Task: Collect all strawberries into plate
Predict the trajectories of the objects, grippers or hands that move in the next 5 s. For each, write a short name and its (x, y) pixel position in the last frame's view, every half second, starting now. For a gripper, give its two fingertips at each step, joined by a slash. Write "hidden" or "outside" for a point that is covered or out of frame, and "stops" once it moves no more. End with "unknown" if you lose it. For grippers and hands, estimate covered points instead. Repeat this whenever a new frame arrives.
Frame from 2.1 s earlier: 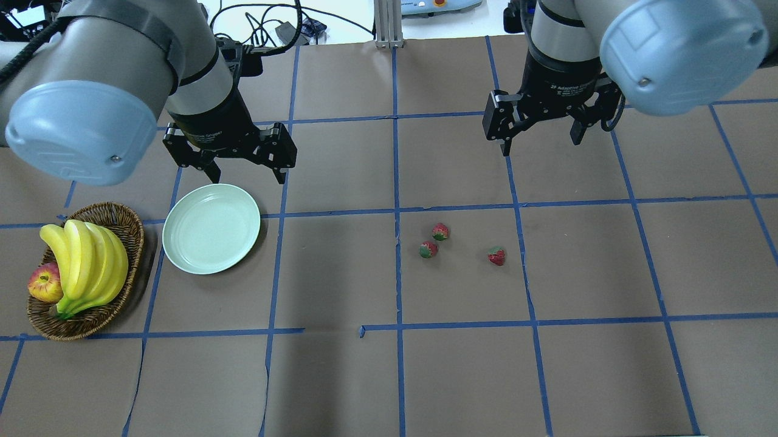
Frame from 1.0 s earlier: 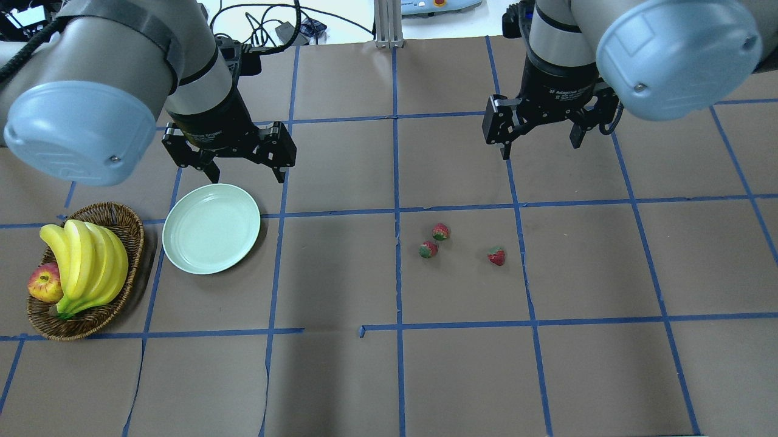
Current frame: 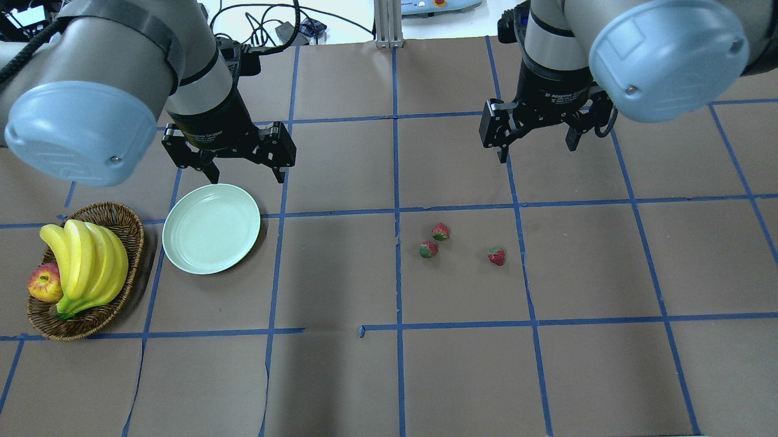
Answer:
robot's left gripper: (220, 179)/(280, 178) (220, 180)/(280, 178) (221, 180)/(281, 178) (222, 181)/(282, 180) (223, 186)/(282, 184) (234, 189)/(293, 190) stops
robot's right gripper: (504, 157)/(567, 146) (503, 159)/(566, 148) (502, 168)/(564, 157) (500, 180)/(560, 169) (492, 210)/(545, 201) (488, 249)/(536, 236) (479, 264)/(522, 249) (480, 266)/(520, 249) (480, 271)/(518, 254) (479, 271)/(516, 254) (494, 266)/(509, 259)

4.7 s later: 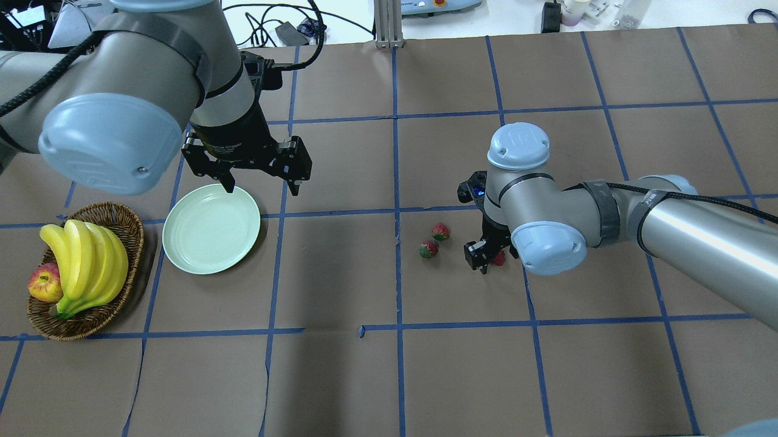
red strawberry: (497, 256) hidden hidden hidden hidden hidden hidden hidden (370, 255) stops
robot's right gripper: (483, 269)/(515, 253) (496, 265)/(508, 259) (491, 235)/(503, 229) (449, 223)/(462, 218) (404, 229)/(417, 225) (384, 237)/(396, 234) (375, 246)/(387, 242) (369, 254)/(382, 250) (357, 252)/(398, 239) (393, 218)/(437, 205) (423, 221)/(468, 215)

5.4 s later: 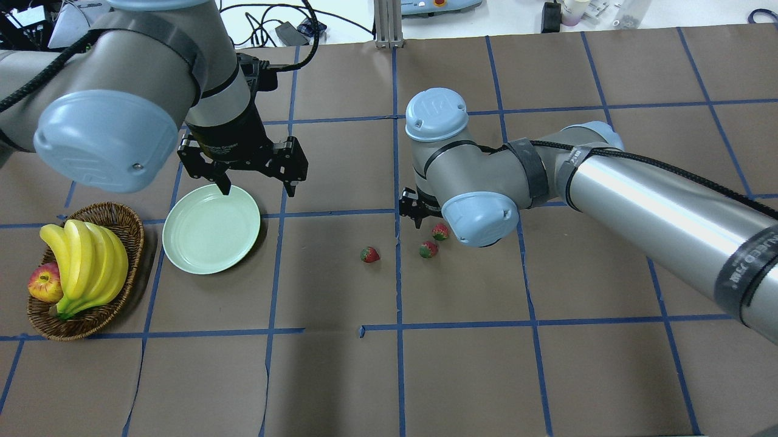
red strawberry: (428, 249) (428, 249) (428, 249) (428, 249) (428, 249) (421, 241) (409, 228) (398, 214) (360, 215) (348, 222) (347, 229)
robot's left gripper: (231, 191)/(290, 192) (232, 197)/(291, 198) (234, 198)/(293, 198) (234, 199)/(292, 199) (234, 200)/(293, 200) (235, 200)/(294, 202) (233, 197)/(292, 199) (228, 194)/(288, 195) (226, 194)/(287, 196) (218, 198)/(279, 201) (183, 200)/(246, 204)
robot's right gripper: (422, 224)/(466, 234) (419, 212)/(454, 238) (422, 224)/(451, 255) (417, 218)/(439, 253) (421, 227)/(442, 260) (423, 236)/(437, 258) (424, 227)/(432, 239) (404, 207)/(413, 219) (355, 208)/(366, 219) (343, 217)/(355, 227) (344, 223)/(356, 233)

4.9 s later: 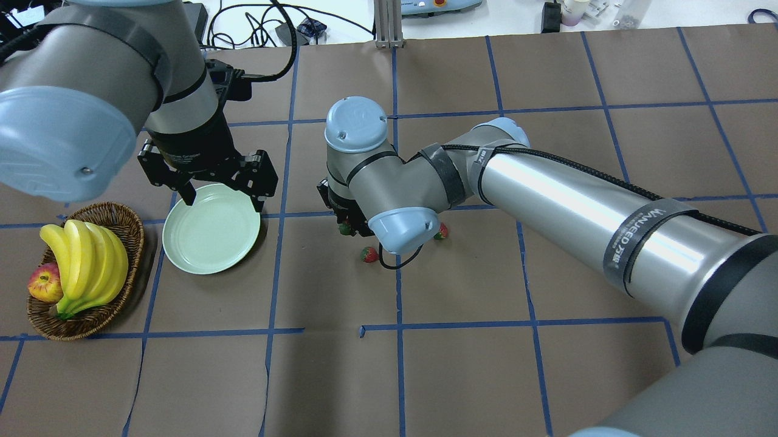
red strawberry: (348, 227) (344, 232) (343, 245) (331, 275) (338, 282) stops
robot's left gripper: (194, 201)/(257, 206) (152, 194)/(216, 195) (126, 176)/(187, 167) (135, 170)/(195, 161) (159, 170)/(218, 161) (183, 176)/(243, 168) (189, 184)/(251, 180) (191, 189)/(253, 186) (193, 194)/(254, 191) stops
robot's right gripper: (344, 222)/(356, 232) (340, 228)/(352, 238) (340, 238)/(352, 247) (336, 233)/(357, 251) (340, 208)/(379, 233) (388, 209)/(432, 222) (421, 212)/(467, 218) (433, 199)/(476, 208) (420, 210)/(461, 222) (424, 225)/(464, 236) (437, 232)/(454, 236)

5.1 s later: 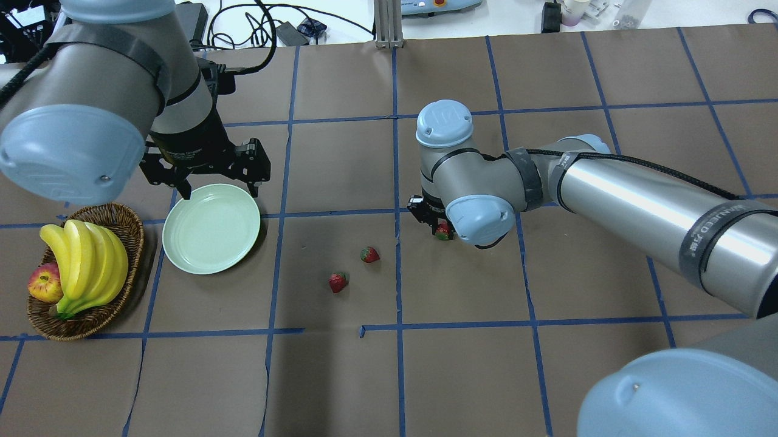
red strawberry: (442, 229) (408, 223) (373, 216) (350, 220) (340, 226) (333, 231) stops
robot's left gripper: (192, 195)/(253, 192) (190, 194)/(252, 192) (186, 189)/(249, 186) (183, 187)/(245, 184) (182, 187)/(245, 185) (182, 187)/(245, 185) (184, 186)/(247, 184) (191, 188)/(253, 186) (201, 181)/(261, 179) (221, 186)/(278, 185) (244, 191)/(297, 192)
robot's right gripper: (438, 230)/(452, 234) (421, 204)/(436, 209) (370, 212)/(385, 217) (346, 221)/(360, 226) (339, 230)/(354, 235) (326, 220)/(367, 233) (374, 191)/(421, 197) (476, 168)/(531, 164) (537, 154)/(598, 149) (547, 171)/(615, 169) (542, 180)/(610, 176)

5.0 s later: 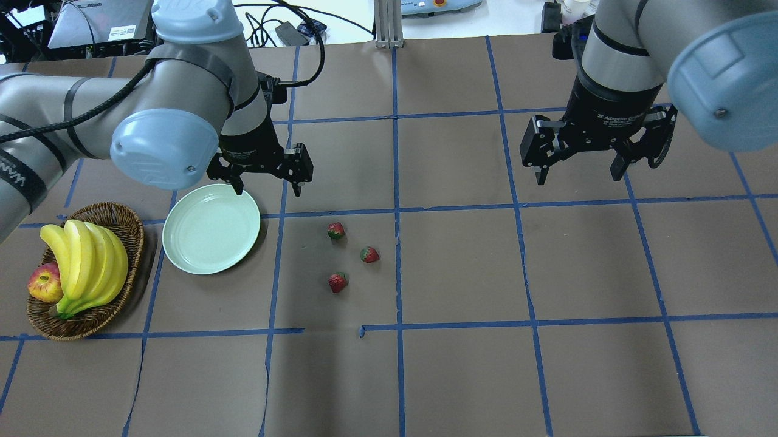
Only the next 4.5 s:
red strawberry: (336, 231) (336, 231) (336, 231) (336, 231) (336, 231) (336, 231) (336, 231) (334, 229) (321, 223) (276, 204)
robot's left gripper: (243, 191)/(296, 192) (269, 199)/(318, 202) (293, 199)/(337, 204) (306, 206)/(347, 212) (319, 215)/(358, 219) (322, 221)/(359, 225) (322, 228)/(349, 232) (325, 232)/(343, 234) (322, 226)/(336, 229) (285, 206)/(299, 209)
robot's right gripper: (542, 179)/(611, 176) (527, 191)/(593, 186) (526, 198)/(591, 192) (531, 207)/(596, 200) (530, 208)/(594, 201) (528, 210)/(590, 203) stops

